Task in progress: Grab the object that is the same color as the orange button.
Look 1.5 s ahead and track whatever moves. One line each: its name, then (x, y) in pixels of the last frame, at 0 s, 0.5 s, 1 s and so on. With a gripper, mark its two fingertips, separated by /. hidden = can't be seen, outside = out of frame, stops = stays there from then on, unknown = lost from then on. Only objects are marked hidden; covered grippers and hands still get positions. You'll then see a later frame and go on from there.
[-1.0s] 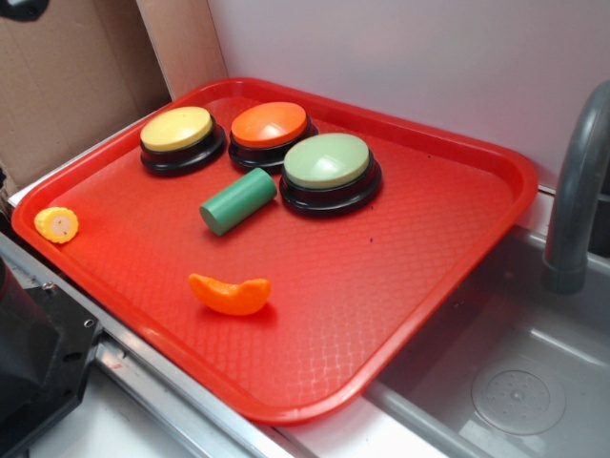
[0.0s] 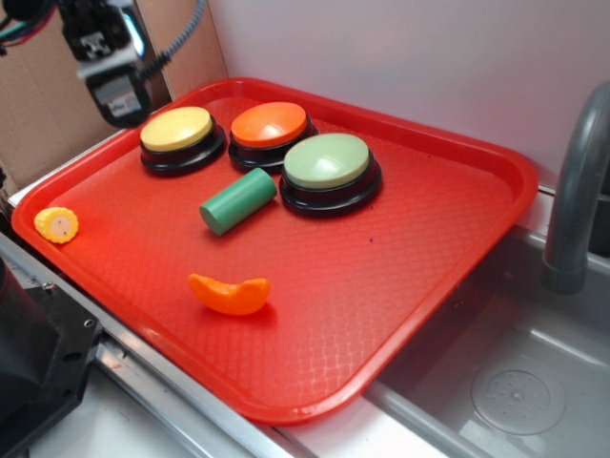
robot's right gripper: (130, 44)/(140, 87) (223, 150)/(216, 207) (252, 237)/(236, 300) (265, 267)/(250, 323)

